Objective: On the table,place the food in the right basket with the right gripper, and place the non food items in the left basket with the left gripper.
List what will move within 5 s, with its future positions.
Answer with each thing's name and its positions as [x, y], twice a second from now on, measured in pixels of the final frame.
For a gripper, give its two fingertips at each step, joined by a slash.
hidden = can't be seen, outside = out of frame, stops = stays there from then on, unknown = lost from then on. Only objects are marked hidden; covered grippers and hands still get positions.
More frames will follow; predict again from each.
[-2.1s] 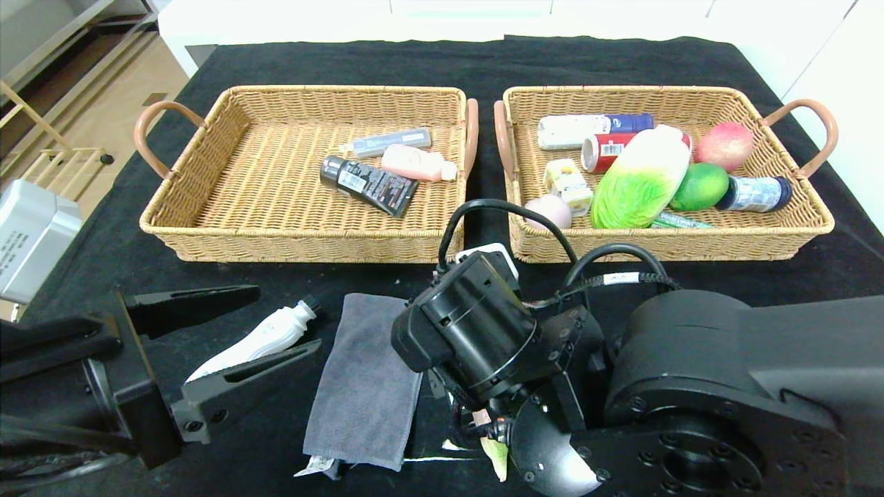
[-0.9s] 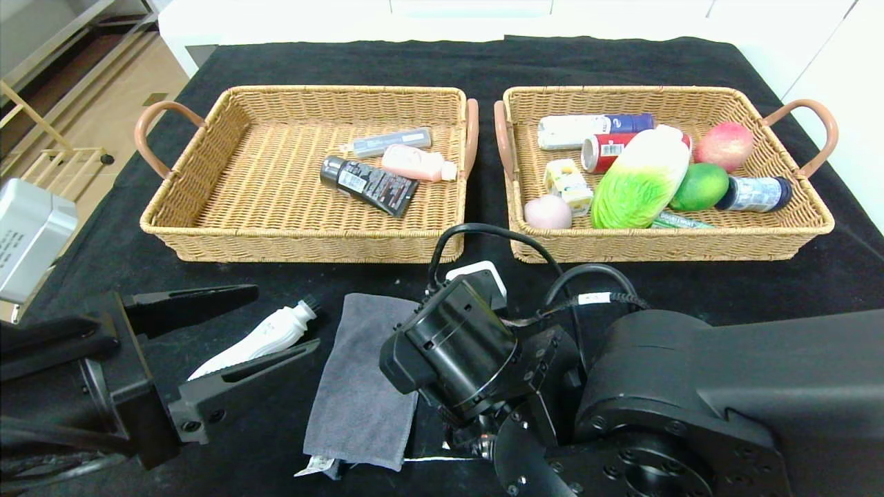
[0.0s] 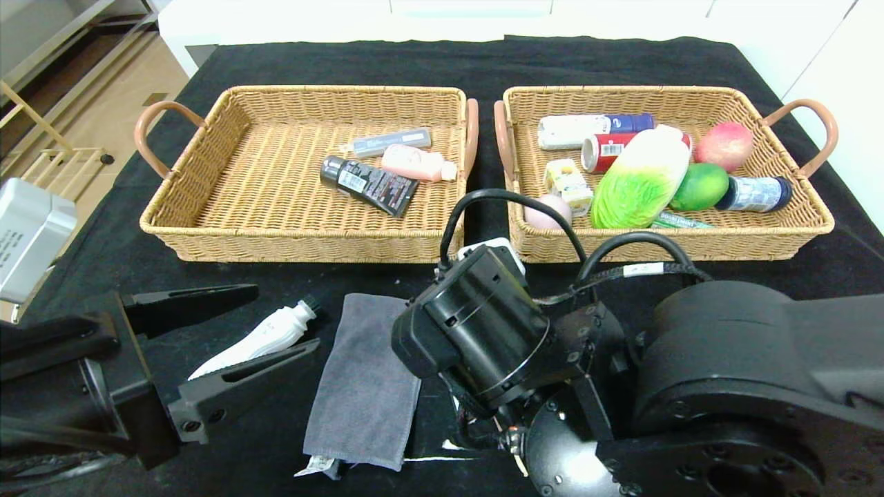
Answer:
purple eggplant: [499, 395] [553, 337] [597, 235] [597, 142] [592, 124] [587, 124] [583, 163] [587, 171] stops
robot's right gripper: [470, 353]/[508, 342] [518, 305]/[559, 298] [572, 219]/[613, 217] [579, 118]/[620, 119] [568, 96]/[606, 96] [568, 105]/[603, 106] [559, 107]/[612, 108] [547, 109]/[616, 110] [535, 122]/[612, 119] [517, 208]/[590, 183] [549, 281]/[609, 231]

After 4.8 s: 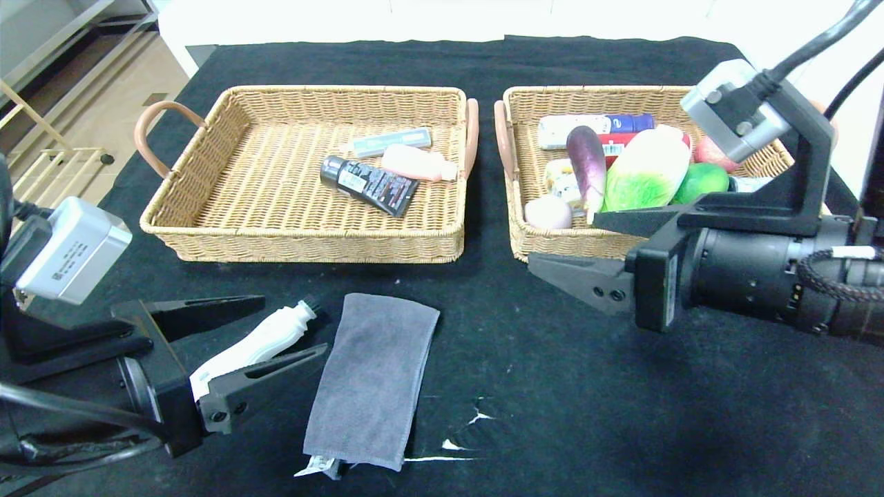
robot's left gripper: [264, 300]/[322, 349] [256, 294]/[316, 342] [253, 295]/[314, 342] [246, 291]/[311, 338] [215, 318]/[290, 355] [174, 323]/[250, 366] [196, 317]/[267, 358] [213, 319]/[282, 356] [223, 323]/[291, 358] [230, 324]/[296, 358] [231, 326]/[297, 359]
robot's right gripper: [536, 259]/[601, 219] [567, 325]/[620, 261] [587, 354]/[636, 284] [591, 357]/[639, 289] [591, 356]/[640, 290] [594, 356]/[642, 289] [597, 352]/[646, 287] stops

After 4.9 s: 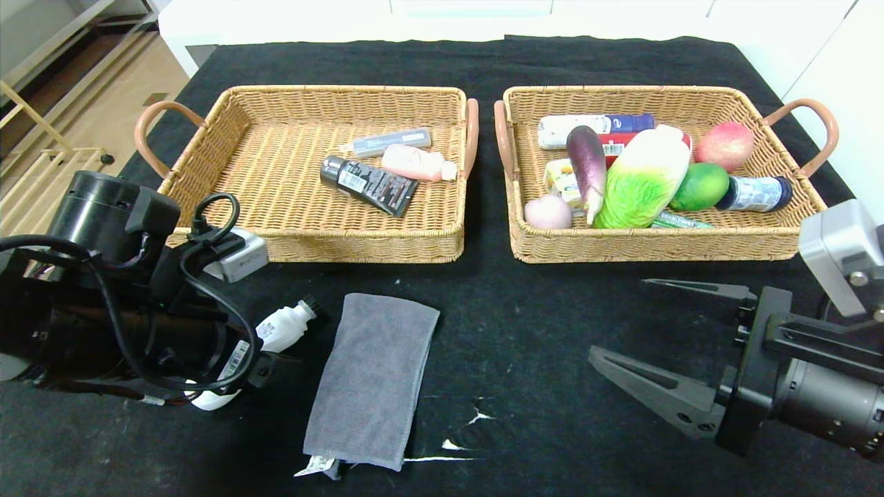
white bottle with black cap: [250, 355] [250, 355] [250, 355] [250, 358] [250, 359] [251, 359] [239, 344] [240, 271] [242, 190] [252, 143] [273, 143]
robot's left gripper: [231, 325]/[297, 359] [233, 327]/[298, 361] [238, 334]/[290, 360] [255, 343]/[275, 354] [256, 345]/[276, 356] [258, 343]/[279, 354] [246, 330]/[269, 341] [228, 254]/[255, 260] [228, 171]/[255, 171] [245, 141]/[270, 140] [263, 138]/[286, 137]

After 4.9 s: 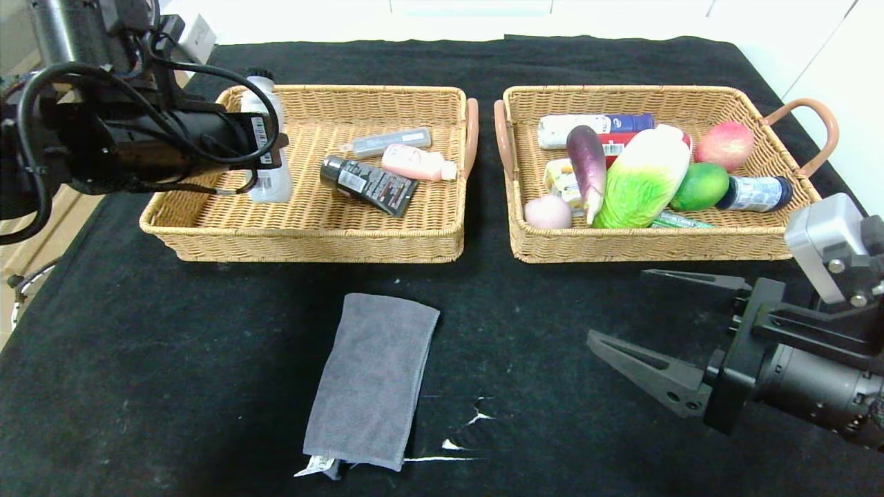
white bottle with black cap: [265, 138] [295, 155] [312, 166] stops
robot's left gripper: [258, 138]/[282, 137] [265, 142]/[296, 141] [255, 146]/[311, 144] [252, 153]/[317, 152] [268, 202]/[345, 209] [301, 272]/[382, 288] [315, 324]/[392, 346] [327, 337]/[401, 360] [334, 341]/[406, 363] [347, 347]/[390, 360] [365, 355]/[372, 357]

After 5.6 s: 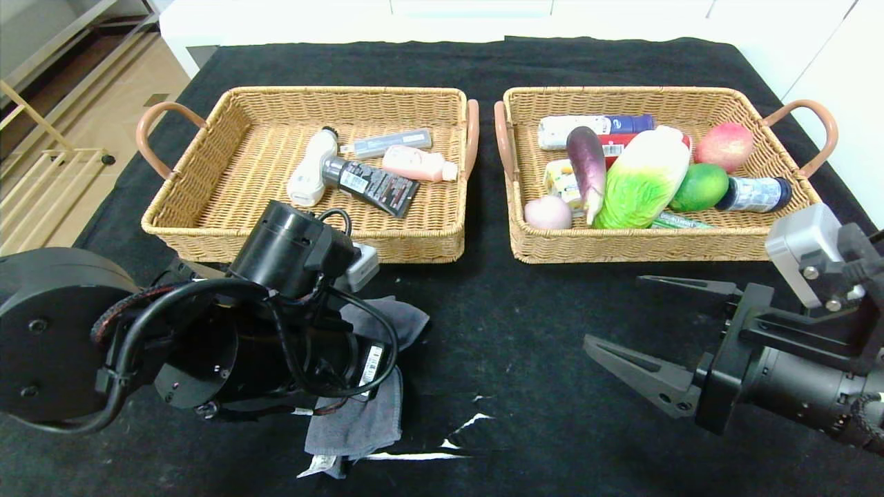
gray towel: [363, 380] [356, 376] [325, 365] [298, 297] [265, 208] [257, 149] [259, 123] [260, 125] [258, 147] [254, 181] [254, 181]
robot's left gripper: [364, 357]/[371, 360] [356, 348]/[363, 350] [328, 332]/[336, 334] [296, 264]/[305, 265] [257, 194]/[265, 193] [242, 120]/[250, 118] [244, 94]/[251, 93] [236, 107]/[253, 105] [220, 115]/[272, 107] [214, 119]/[279, 110] [206, 135]/[278, 125]

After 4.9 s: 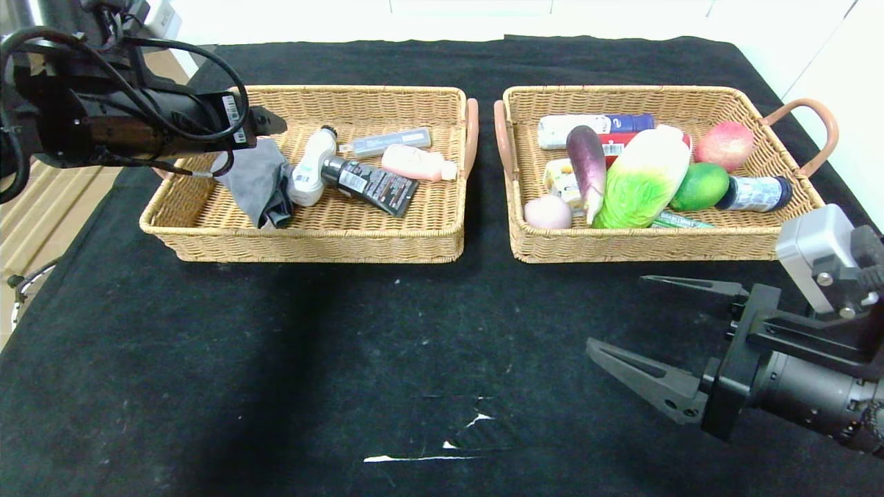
robot's left gripper: [210, 133]/[280, 123] [194, 162]/[271, 153] [172, 262]/[249, 281] [148, 332]/[210, 388] [26, 335]/[97, 388] outside outside outside outside outside outside
robot's right gripper: [595, 341]/[646, 282] [599, 336]/[650, 278] [604, 331]/[656, 273] [614, 324]/[666, 266] [692, 347]/[749, 286] outside outside outside outside outside outside

